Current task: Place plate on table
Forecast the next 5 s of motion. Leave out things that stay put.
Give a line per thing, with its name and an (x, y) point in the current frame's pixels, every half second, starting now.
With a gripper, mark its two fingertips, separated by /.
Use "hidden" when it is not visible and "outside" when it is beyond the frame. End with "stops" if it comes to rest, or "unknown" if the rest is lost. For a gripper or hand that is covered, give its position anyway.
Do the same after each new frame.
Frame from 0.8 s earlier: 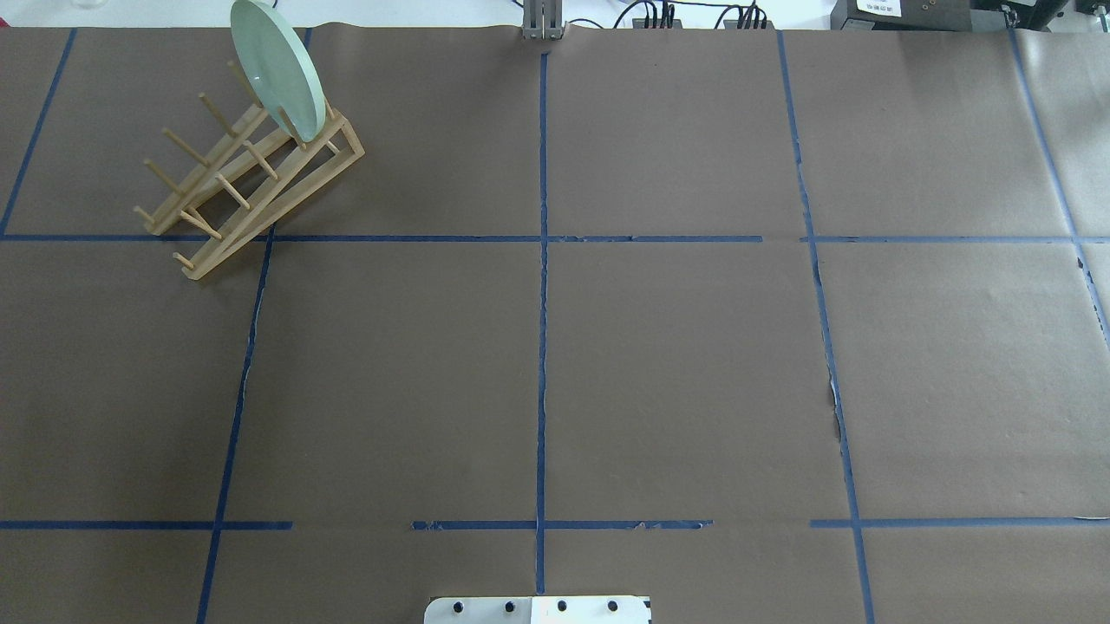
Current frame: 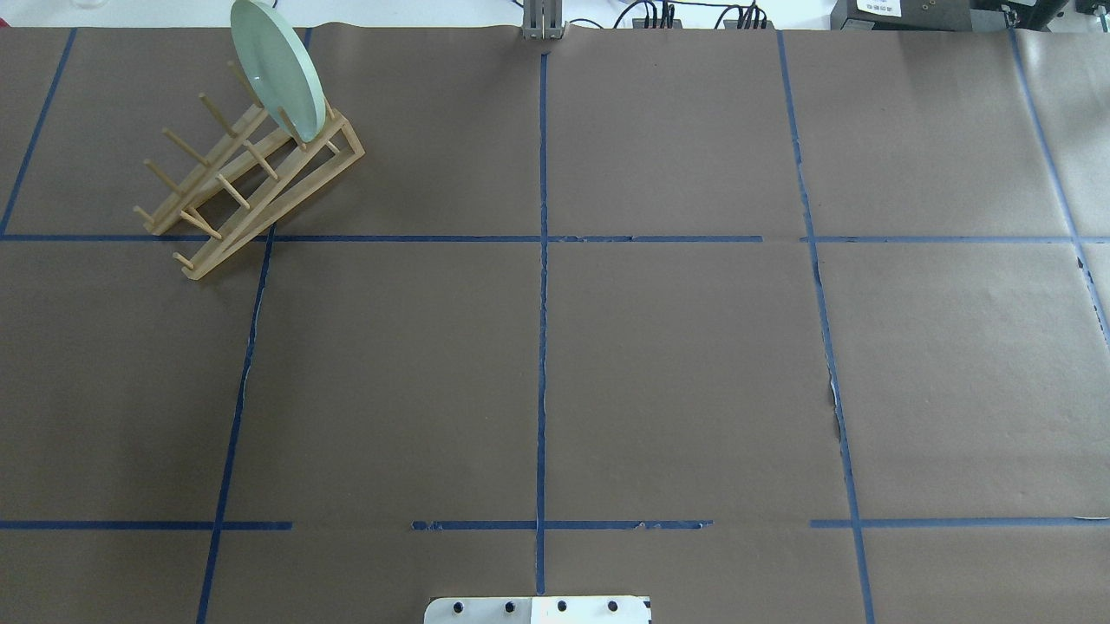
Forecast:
pale green plate: (277, 69) (277, 69) (277, 69) (277, 69) (277, 69) (277, 69) (277, 69) (276, 51) (268, 17) (287, 22) (326, 113)
black robot gripper: outside outside outside (106, 55)/(92, 45) (180, 45)/(166, 41) (248, 36)/(232, 37) (260, 21)/(242, 27) outside outside outside outside

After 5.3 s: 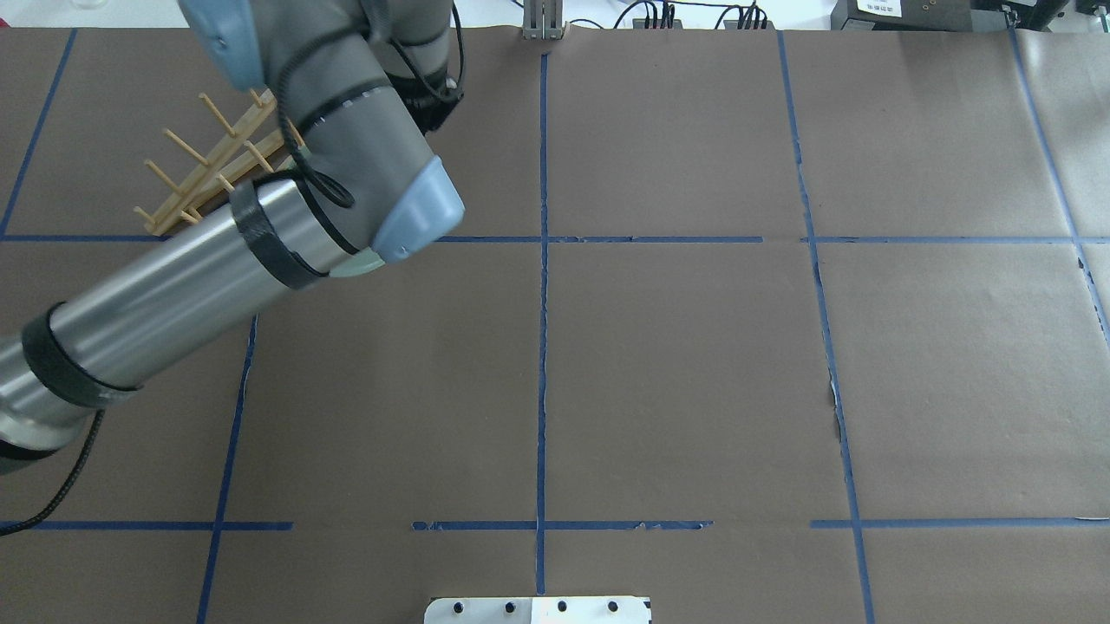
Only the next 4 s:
pale green plate: (349, 191) (363, 318) (376, 350) stops
black robot gripper: (392, 128)/(385, 139) (416, 272)/(410, 282) (427, 308)/(421, 317) (422, 296)/(413, 308) (397, 250)/(380, 266) outside outside outside outside

